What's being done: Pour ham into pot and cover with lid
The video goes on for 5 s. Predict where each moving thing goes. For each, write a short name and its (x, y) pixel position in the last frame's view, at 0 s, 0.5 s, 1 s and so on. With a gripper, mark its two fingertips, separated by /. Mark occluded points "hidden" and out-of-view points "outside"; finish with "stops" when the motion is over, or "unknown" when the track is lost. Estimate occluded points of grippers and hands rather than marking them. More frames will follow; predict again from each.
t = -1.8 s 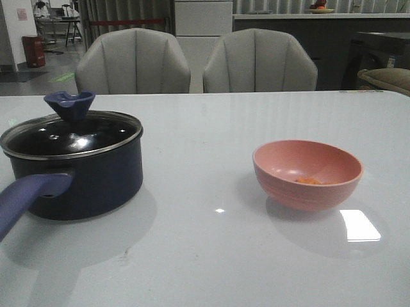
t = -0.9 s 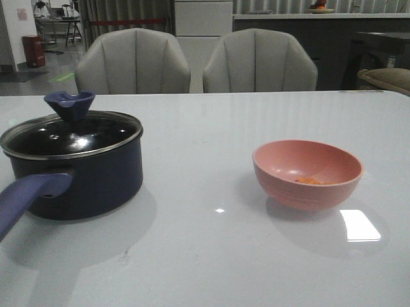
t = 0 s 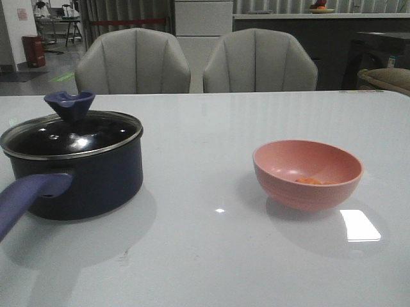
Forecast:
glass lid with blue knob: (71, 130) (71, 130) (71, 130) (71, 130) (71, 130) (71, 130) (71, 130) (71, 130) (72, 129) (46, 111) (15, 89)
robot's left gripper: outside outside outside outside outside (77, 93)/(127, 88) (100, 122)/(147, 118) (104, 145)/(151, 142) (110, 149)/(147, 147) (87, 130)/(126, 127) outside/(6, 113)

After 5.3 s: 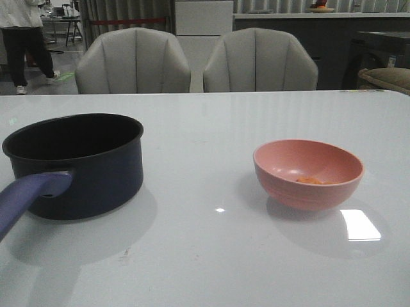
robot's right gripper: outside outside outside outside outside outside outside outside outside outside (347, 132)/(384, 136)

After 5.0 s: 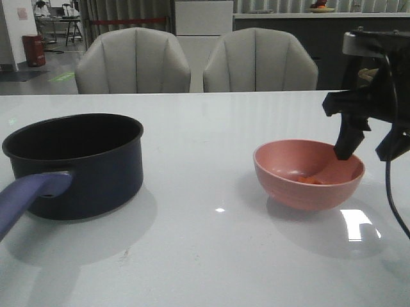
pink bowl: (308, 175) (308, 169) (267, 111) (150, 48) (81, 73) (79, 84) (77, 80) (83, 55) (100, 50) (249, 73) (310, 135)
orange ham slices: (311, 183) (311, 178) (268, 121) (149, 75) (90, 112) (89, 132) hidden hidden hidden hidden hidden
robot's right gripper: (348, 129)/(386, 133) (343, 149)/(358, 151) (311, 92)/(324, 94) outside (114, 1)/outside (108, 7)/outside (102, 1)/outside outside outside (286, 22)/(298, 23) (341, 107)/(353, 107)

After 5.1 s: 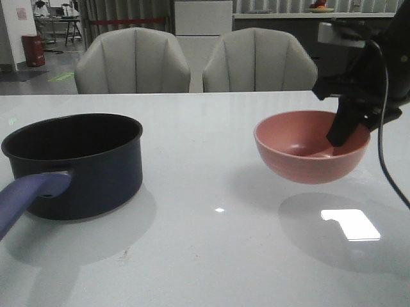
pink bowl: (312, 146) (304, 172) stops
robot's right gripper: (339, 118)/(351, 119) (325, 142)/(349, 144) (345, 47)/(378, 48) outside outside stops

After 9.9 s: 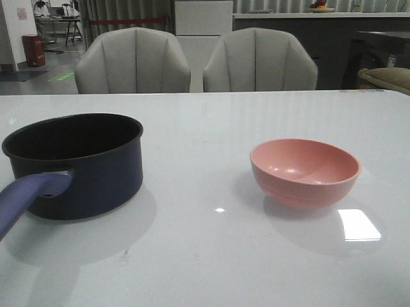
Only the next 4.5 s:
glass lid with blue knob: hidden hidden (42, 87) (68, 110) (70, 127) (70, 129) stops
robot's left gripper: outside outside (69, 95)/(105, 93) (101, 119)/(136, 117) (106, 138)/(142, 136) (104, 102)/(150, 98) (26, 17)/(84, 8) outside stops

